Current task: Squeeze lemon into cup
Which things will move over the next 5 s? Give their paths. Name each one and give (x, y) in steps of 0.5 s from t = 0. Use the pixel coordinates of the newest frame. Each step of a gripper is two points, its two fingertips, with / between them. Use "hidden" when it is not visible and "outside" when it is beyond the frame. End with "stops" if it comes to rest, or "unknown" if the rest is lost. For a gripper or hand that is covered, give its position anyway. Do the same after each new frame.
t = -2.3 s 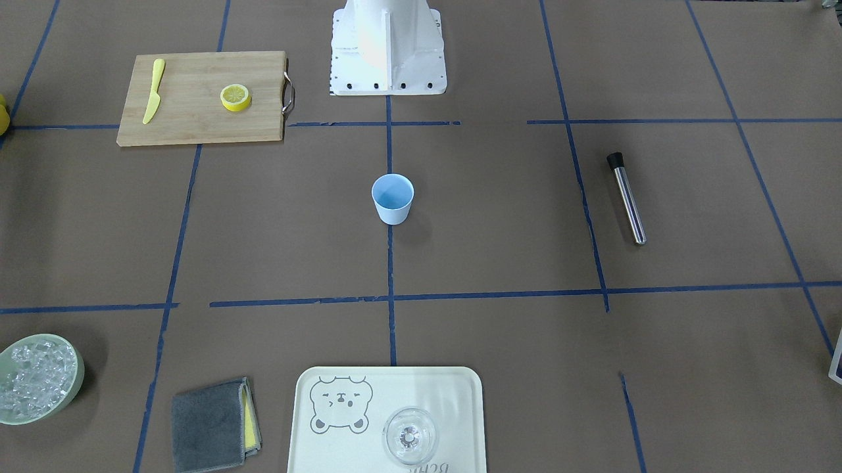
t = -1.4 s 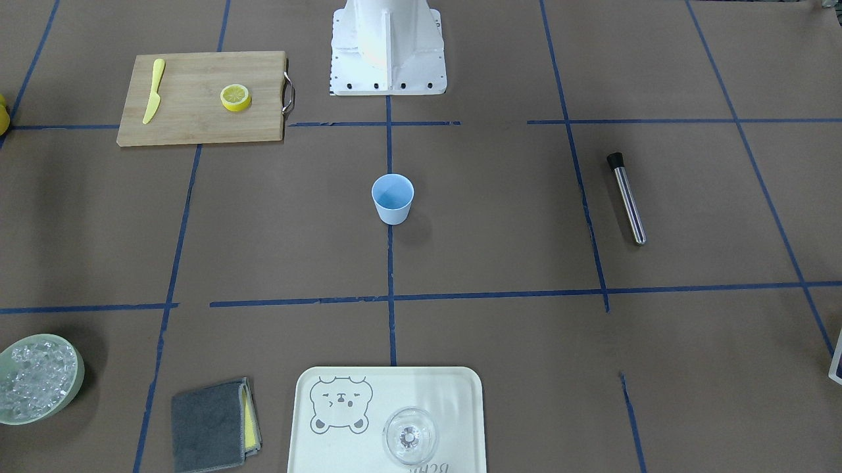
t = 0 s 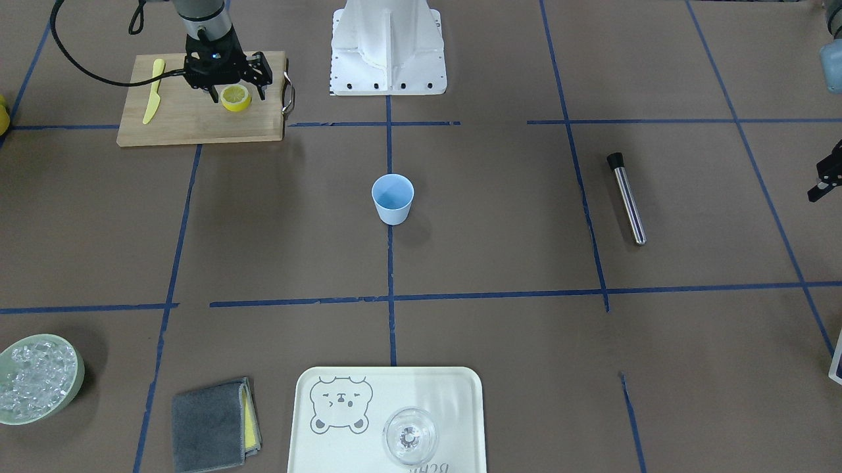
robot's right gripper: (261, 98)/(219, 101) (249, 99)/(207, 101) (242, 95)/(202, 99) (255, 97)/(215, 101) (256, 100)/(215, 102) (253, 103)/(213, 105) (252, 104)/(215, 106) (250, 104)/(220, 105) (249, 101)/(224, 103) (247, 101)/(225, 103) (258, 107)/(236, 109)

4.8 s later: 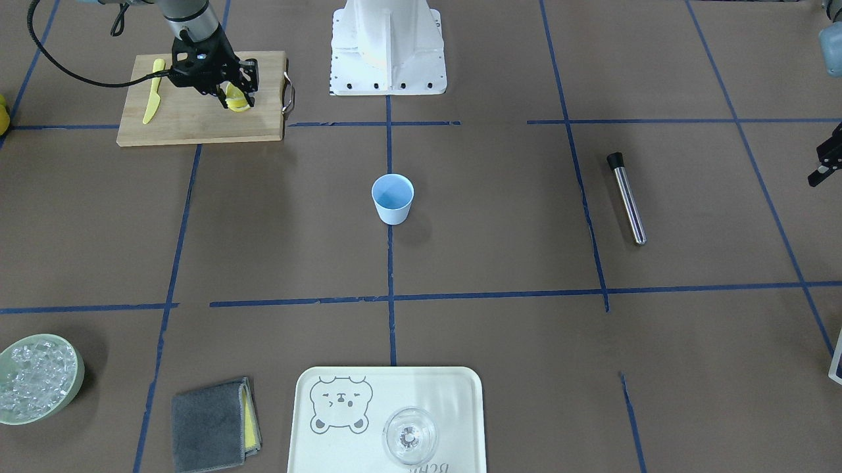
yellow lemon slice: (234, 95) (265, 105) (317, 129) (372, 156) (394, 173) (393, 182) (392, 190) (392, 194) (392, 198) stops
robot's left gripper: outside/(813, 185) outside/(814, 185) outside/(814, 186) outside/(813, 186) outside/(813, 185) outside/(813, 185) outside/(813, 185) outside/(813, 183) outside/(806, 186) (761, 211)/(715, 201) (676, 219)/(634, 219)
robot's right gripper: (251, 105)/(229, 107) (280, 115)/(258, 116) (336, 135)/(314, 135) (393, 166)/(370, 165) (412, 183)/(390, 181) (408, 191)/(386, 188) (404, 195)/(381, 192) (406, 195)/(376, 191) (408, 195)/(373, 189) (388, 178)/(342, 173) (337, 166)/(289, 163)

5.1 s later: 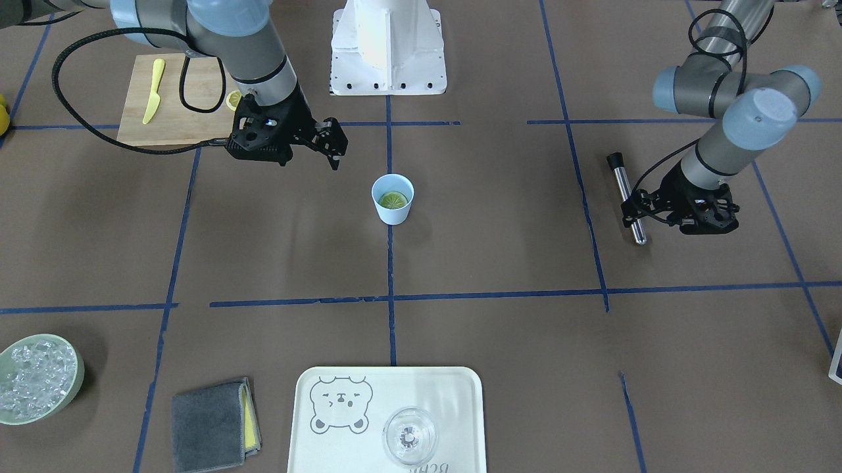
steel muddler with black tip: (626, 197) (621, 192) (616, 188) (552, 177) (470, 161) (423, 153) (416, 159) (408, 165) (401, 173) (393, 182) (391, 174)
robot's left gripper: (668, 223)/(626, 223) (655, 227)/(624, 227) (635, 223)/(622, 223) (569, 211)/(555, 207) (455, 183)/(441, 174) (398, 174)/(385, 161) (404, 163)/(388, 153) (412, 162)/(396, 154) (395, 164)/(379, 156) (394, 178)/(379, 171) (396, 181)/(381, 175)
robot's right gripper: (334, 166)/(286, 163) (331, 166)/(283, 163) (328, 166)/(281, 163) (326, 163)/(278, 160) (308, 163)/(260, 159) (277, 175)/(229, 170) (258, 184)/(208, 178) (252, 190)/(202, 183) stops

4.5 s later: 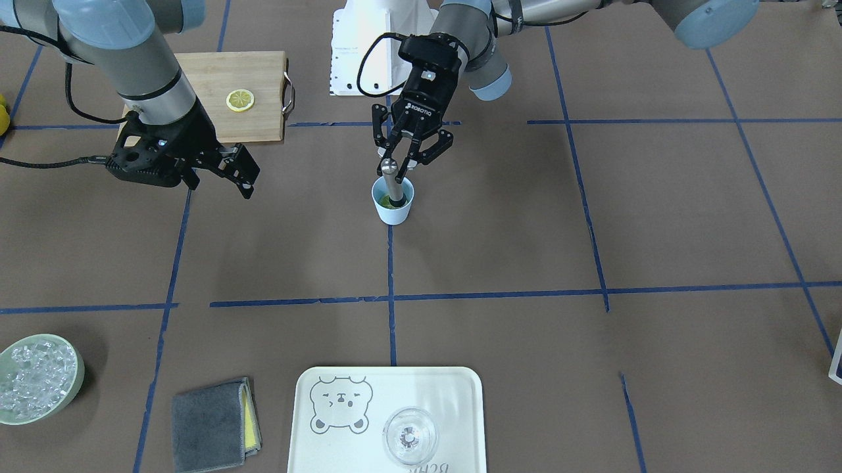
steel muddler with black tip: (392, 183) (390, 173) (389, 164) (387, 155) (456, 182) (536, 214) (596, 223) (641, 216) (686, 209) (677, 206) (651, 205)
robot's left gripper: (395, 178)/(379, 172) (396, 181)/(381, 175) (391, 170)/(376, 164) (394, 136)/(376, 128) (456, 147)/(436, 139) (553, 223)/(535, 215) (653, 244)/(636, 237) (704, 220)/(689, 217) (718, 232)/(703, 232) (707, 246)/(692, 246) (661, 234)/(648, 233)
robot's right gripper: (248, 194)/(198, 186) (248, 194)/(198, 186) (249, 193)/(200, 185) (248, 192)/(199, 185) (242, 194)/(193, 185) (233, 197)/(184, 187) stops

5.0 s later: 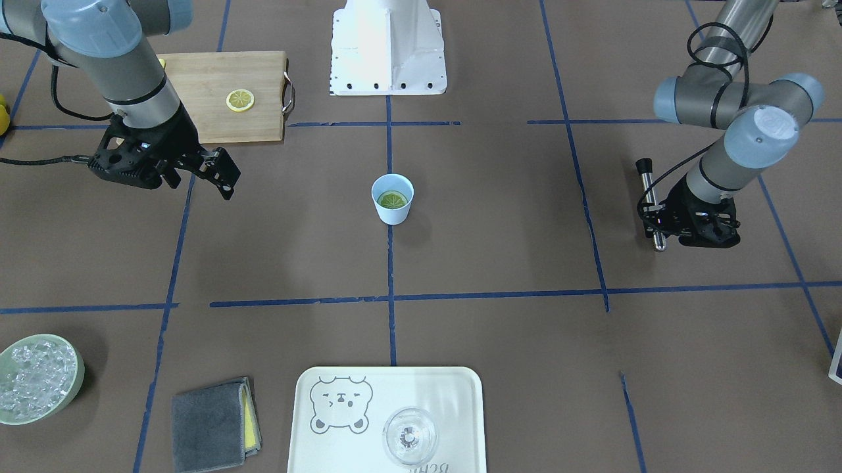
robot's left gripper: (662, 235)/(649, 234) (659, 233)/(645, 232) (660, 234)/(647, 233) (671, 233)/(640, 231) (699, 229)/(653, 224) (767, 219)/(716, 207) outside/(802, 184) outside/(831, 178) outside/(832, 179) outside/(830, 169) outside/(830, 166)
robot's right gripper: (228, 195)/(179, 185) (228, 195)/(180, 185) (229, 195)/(180, 185) (229, 195)/(181, 184) (220, 192)/(171, 182) (150, 194)/(95, 189) (43, 189)/outside outside outside outside outside

